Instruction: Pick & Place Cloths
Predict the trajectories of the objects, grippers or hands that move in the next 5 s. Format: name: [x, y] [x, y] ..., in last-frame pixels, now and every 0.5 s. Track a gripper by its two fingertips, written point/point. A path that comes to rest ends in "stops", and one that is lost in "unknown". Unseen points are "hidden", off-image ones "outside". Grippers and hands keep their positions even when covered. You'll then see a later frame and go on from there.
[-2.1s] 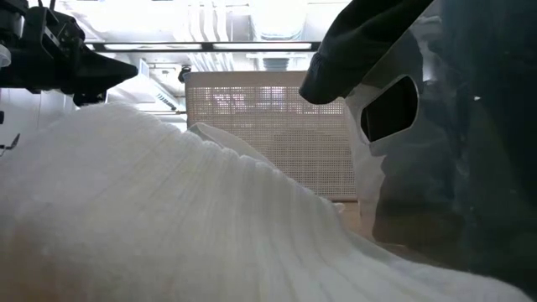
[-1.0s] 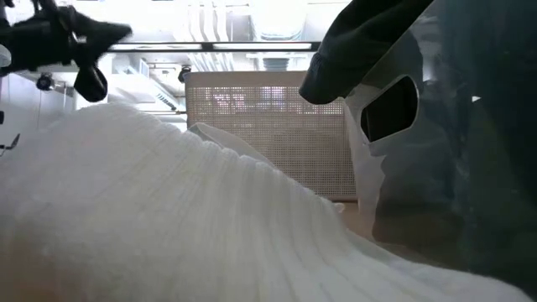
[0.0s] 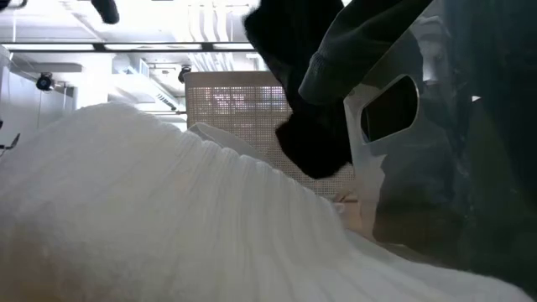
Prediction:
black garment with tag: [309, 71] [282, 55] [302, 55] [279, 54] [281, 42] [209, 11] [147, 8] hidden hidden hidden hidden

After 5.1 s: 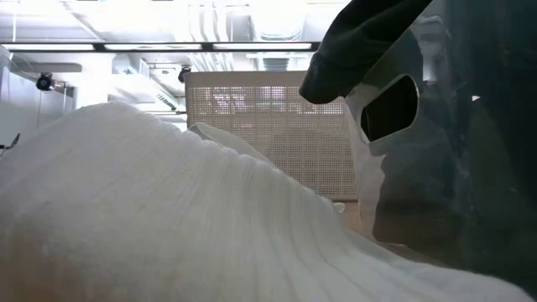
green dotted garment: hidden hidden hidden hidden hidden hidden [128, 113] [147, 76] [172, 60] [202, 62] [216, 63]
robot's left gripper: outside [42, 10]/outside [121, 75]/[135, 67] [126, 132]/[138, 129] [120, 154]/[128, 156] [117, 131]/[117, 131] [130, 33]/[130, 33] outside outside outside outside

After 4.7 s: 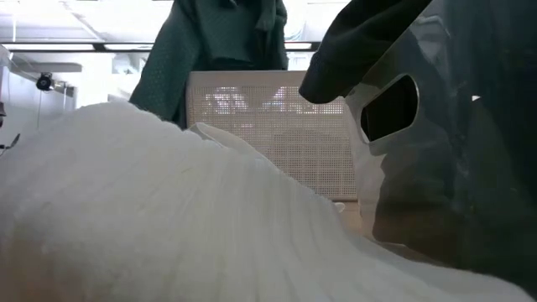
green dotted garment: [214, 63] [217, 63] [222, 65] [234, 78] [242, 92] [235, 109] [235, 109] [235, 109] [238, 109] [231, 97] [226, 76]
robot's left gripper: outside outside outside outside [264, 17]/[266, 13] outside [159, 7]/outside [152, 82]/[162, 71] [154, 126]/[167, 117] [189, 86]/[189, 85] outside
robot's right gripper: outside outside outside [294, 4]/[295, 4] outside outside outside outside stops

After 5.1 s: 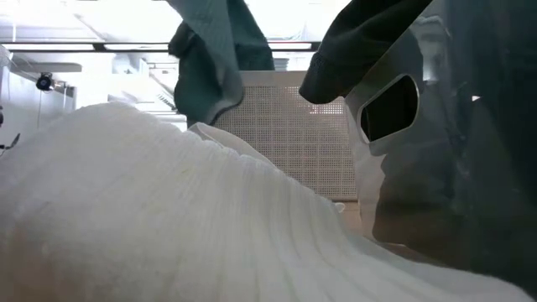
green dotted garment: [227, 71] [248, 71] [263, 92] [274, 123] [277, 138] stops
robot's left gripper: outside outside [257, 7]/[258, 6] [258, 42]/[261, 37] [211, 37]/[220, 22] [143, 61]/[156, 52] [109, 109]/[121, 103] [106, 156]/[118, 150] [83, 189]/[97, 185] [109, 175]/[110, 175] [146, 74]/[146, 73]
robot's right gripper: outside outside outside outside outside/[299, 3] outside/[297, 1] outside/[297, 1] outside/[297, 2] outside/[296, 0] outside/[295, 1] outside/[296, 12]

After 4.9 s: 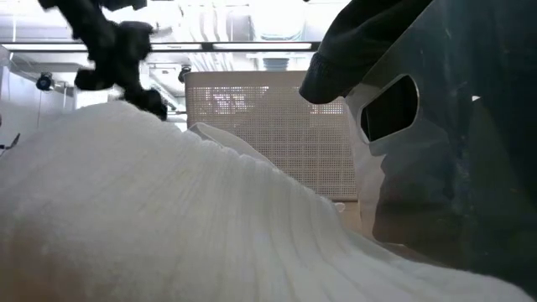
black garment with tag: [147, 138] [143, 52] [178, 21] [205, 20] [232, 17] [263, 18] hidden hidden hidden [362, 7] hidden
dark sweatshirt: [386, 55] [386, 55] [386, 55] [386, 55] [386, 55] [386, 55] [386, 55] [386, 55] [388, 57] [401, 60] [436, 63]
robot's left gripper: [143, 97]/[144, 97] outside outside outside outside outside outside outside outside outside outside
robot's right gripper: outside/[297, 9] outside outside outside outside outside outside outside outside outside outside

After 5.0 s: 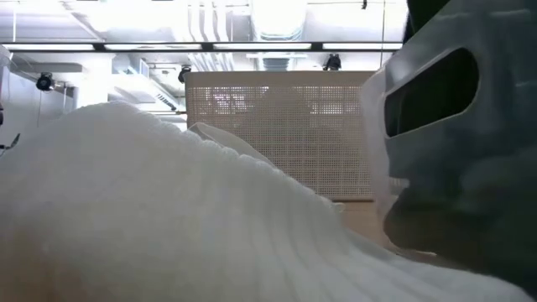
thin white cloth: [235, 168] [235, 168] [235, 168] [235, 168] [235, 168] [236, 172] [241, 168] [236, 130] [196, 55] hidden hidden
dark sweatshirt: [436, 63] [424, 66] [420, 67] stops
robot's left gripper: outside outside outside outside [205, 42]/[200, 7] [197, 148]/[192, 135] [224, 138]/[225, 136] [241, 43]/[241, 42] outside outside outside

